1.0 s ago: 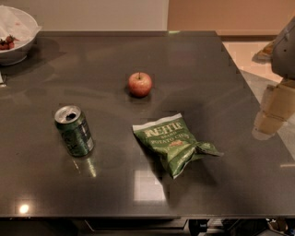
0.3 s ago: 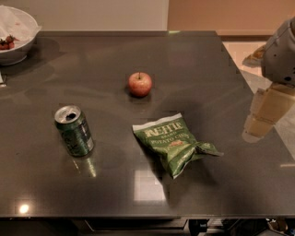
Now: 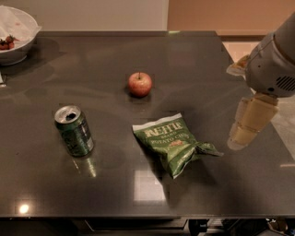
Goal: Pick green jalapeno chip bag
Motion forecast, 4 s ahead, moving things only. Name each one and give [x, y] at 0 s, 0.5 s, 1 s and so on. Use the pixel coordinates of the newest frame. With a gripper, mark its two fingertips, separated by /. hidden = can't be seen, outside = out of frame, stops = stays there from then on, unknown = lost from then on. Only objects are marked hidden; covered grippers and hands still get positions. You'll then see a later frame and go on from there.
green potato chip bag: [172, 143] [172, 143] [172, 143] [172, 143] [171, 141] [174, 139] [189, 135] [204, 122] [219, 96]
robot gripper: [227, 71]/[234, 147] [204, 87]/[215, 164] [185, 103]/[201, 180] [177, 116]/[191, 183] [173, 131]/[182, 170] [176, 139]/[179, 150] [188, 125]/[191, 134] [202, 104]/[206, 114] [219, 74]/[224, 86]

